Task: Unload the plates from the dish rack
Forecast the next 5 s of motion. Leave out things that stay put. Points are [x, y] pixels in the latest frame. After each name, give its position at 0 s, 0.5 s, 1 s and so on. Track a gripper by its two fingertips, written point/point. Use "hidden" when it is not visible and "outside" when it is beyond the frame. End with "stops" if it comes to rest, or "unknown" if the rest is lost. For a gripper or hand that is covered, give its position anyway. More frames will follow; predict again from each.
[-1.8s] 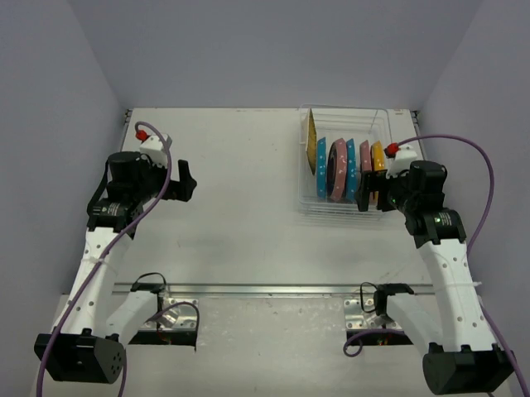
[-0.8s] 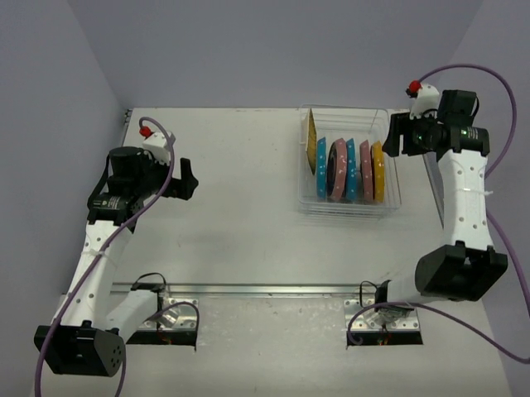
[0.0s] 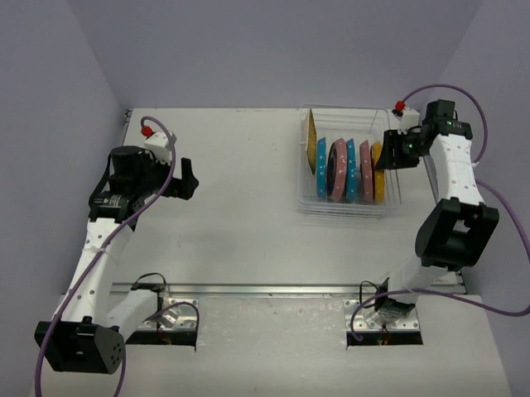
yellow polka-dot plate: [378, 172] [378, 172] [379, 172] [382, 166] [384, 152] [367, 149] [317, 169] [276, 185] [258, 195] [243, 202] [226, 182]
robot's left gripper: [171, 174]/[198, 183] [171, 174]/[198, 183] [171, 174]/[198, 183] [170, 175]/[197, 184] [168, 174]/[196, 183] [166, 167]/[195, 175] [181, 147]/[206, 152] [205, 155]/[220, 159] [219, 181]/[228, 186] [224, 208]/[225, 208] [211, 192]/[212, 192]
robot's right gripper: [377, 168]/[388, 168] [372, 177]/[381, 176] [372, 181]/[377, 180] [374, 178]/[379, 178] [374, 161]/[379, 162] [386, 152]/[391, 149] [338, 154]/[340, 148] [291, 198]/[289, 195] [264, 198]/[262, 197] [265, 196]/[263, 195] [274, 187]/[267, 178]

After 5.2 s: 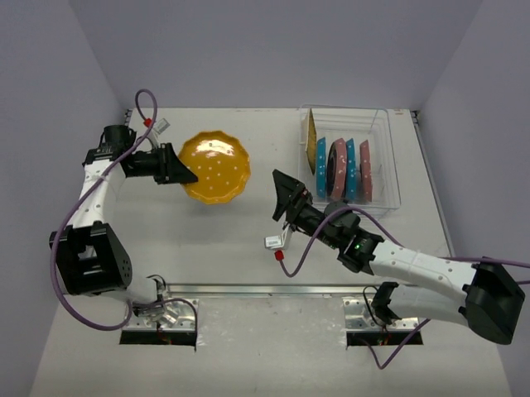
yellow polka-dot plate: [214, 167] [197, 158] stops
pink polka-dot plate: [365, 170] [365, 170] [365, 170] [365, 170] [365, 170] [365, 170] [365, 170] [368, 168] [371, 155] [358, 132] [315, 168]
robot's left gripper: [197, 179]/[199, 179] [184, 171]/[187, 170] [187, 165]/[190, 164] [179, 169]/[186, 165] [166, 168]/[179, 164] [151, 126]/[170, 126] [161, 138]/[181, 139] [162, 142]/[182, 143] [164, 143]/[184, 144] [182, 140]/[199, 143] [216, 143]/[227, 149]
robot's right gripper: [280, 185]/[273, 173] [315, 161]/[329, 130] [344, 193]/[368, 171] [344, 193]/[371, 177] [351, 182]/[380, 173] [365, 174]/[385, 171] [362, 170]/[379, 168] [361, 171]/[366, 171] [366, 165]/[371, 165] [370, 145]/[375, 142] [323, 179]/[324, 173]

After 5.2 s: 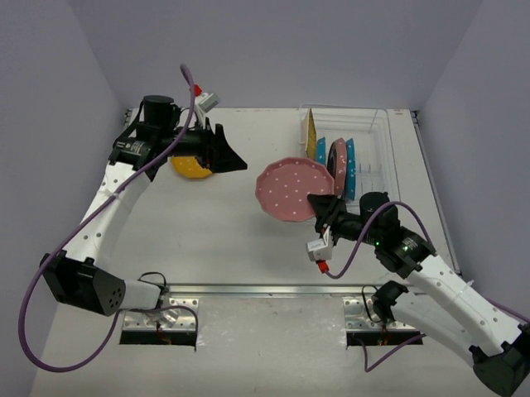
pink polka-dot plate: [295, 189] [269, 213] [261, 222] [258, 225] [250, 220] [218, 187] [182, 147] [188, 147] [196, 148] stops
robot's left gripper: [237, 157]/[246, 165] [253, 186]/[262, 194] [255, 196]/[256, 198] [251, 206]/[251, 207] [237, 203]/[237, 203] [197, 167]/[198, 166] [161, 144]/[162, 142] [164, 145]/[165, 143] [176, 147]/[178, 146] [167, 151]/[178, 147] [153, 140]/[175, 141]
robot's right gripper: [308, 203]/[307, 198] [281, 220]/[279, 219] [279, 227]/[277, 226] [282, 224]/[276, 219] [283, 210]/[275, 201] [287, 206]/[280, 194] [297, 203]/[293, 185] [305, 188]/[311, 161] [309, 188]/[318, 159] [310, 171]/[330, 142] [346, 153]/[375, 143]

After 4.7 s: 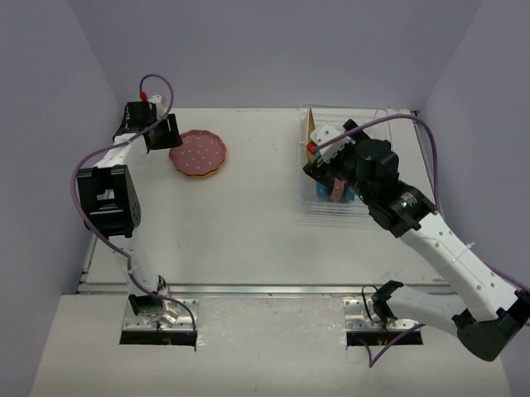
blue polka-dot plate: [350, 170] [350, 170] [350, 170] [351, 170] [353, 170] [356, 163] [353, 123] [288, 179] [252, 215] [243, 228] [243, 223]
robot's left gripper: [167, 143]/[180, 142] [146, 134]/[171, 136] [144, 136]/[171, 140] [145, 136]/[171, 140] [145, 136]/[172, 140] [146, 139]/[172, 142] [160, 133]/[184, 136] [199, 142]/[211, 148] [224, 181]/[232, 188] [230, 212]/[231, 213] [230, 208]/[230, 209]
robot's right gripper: [317, 160]/[343, 134] [352, 161]/[376, 156] [351, 171]/[373, 168] [347, 173]/[366, 170] [347, 175]/[352, 175] [348, 171]/[353, 171] [358, 136]/[363, 134] [297, 184]/[297, 178] [265, 217]/[263, 215] [261, 224]/[258, 223] [267, 216]/[259, 210]

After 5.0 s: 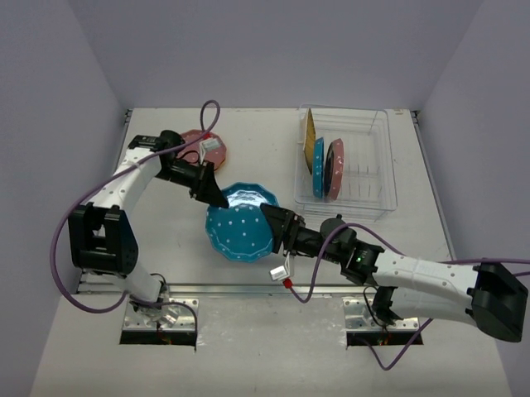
blue polka-dot plate: [243, 222] [192, 153] [192, 144] [194, 146] stops
pink polka-dot plate: [334, 170] [334, 170] [334, 170] [334, 170] [334, 170] [334, 170] [334, 170] [341, 169] [345, 162] [354, 119] [285, 149]
robot's left gripper: [228, 203]/[228, 204] [173, 148]/[175, 147] [171, 143]/[172, 142] [173, 146]/[178, 143] [163, 148]/[183, 144] [143, 124]/[172, 126] [145, 136]/[174, 139] [146, 137]/[175, 141] [147, 139]/[177, 142] [159, 135]/[188, 138] [201, 139]/[215, 145]
robot's right gripper: [268, 214]/[260, 207] [278, 203]/[273, 191] [293, 192]/[298, 164] [301, 187]/[318, 156] [320, 166]/[348, 152] [334, 174]/[355, 173] [329, 165]/[348, 165] [339, 165]/[344, 166] [340, 157]/[345, 157] [353, 114]/[359, 114] [293, 174]/[295, 167]

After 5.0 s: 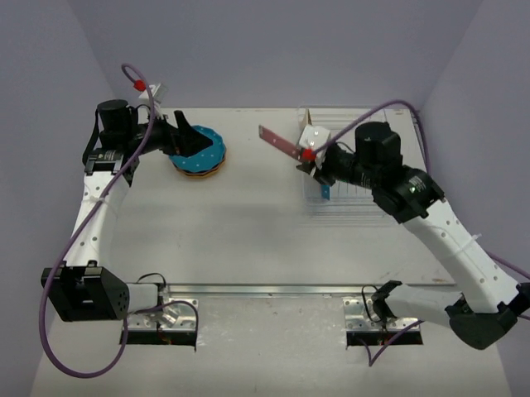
pink polka-dot plate: [286, 146] [269, 199] [257, 210] [256, 219] [242, 208] [214, 171] [196, 145] [190, 142] [194, 145] stops
robot's left gripper: [194, 136]/[212, 142] [212, 159]/[219, 162] [233, 195]/[238, 200] [235, 208]/[236, 209] [226, 203]/[226, 204] [197, 178]/[198, 178] [172, 147]/[174, 146] [169, 148]/[171, 146] [167, 148]/[177, 143] [141, 137]/[164, 131] [138, 123]/[168, 126]
robot's right gripper: [300, 161]/[303, 155] [281, 218]/[280, 214] [272, 222]/[270, 220] [272, 230]/[270, 228] [273, 219]/[268, 212] [278, 214]/[272, 203] [288, 203]/[287, 180] [303, 203]/[314, 173] [309, 179]/[333, 152] [325, 161]/[352, 152] [321, 162]/[346, 159]

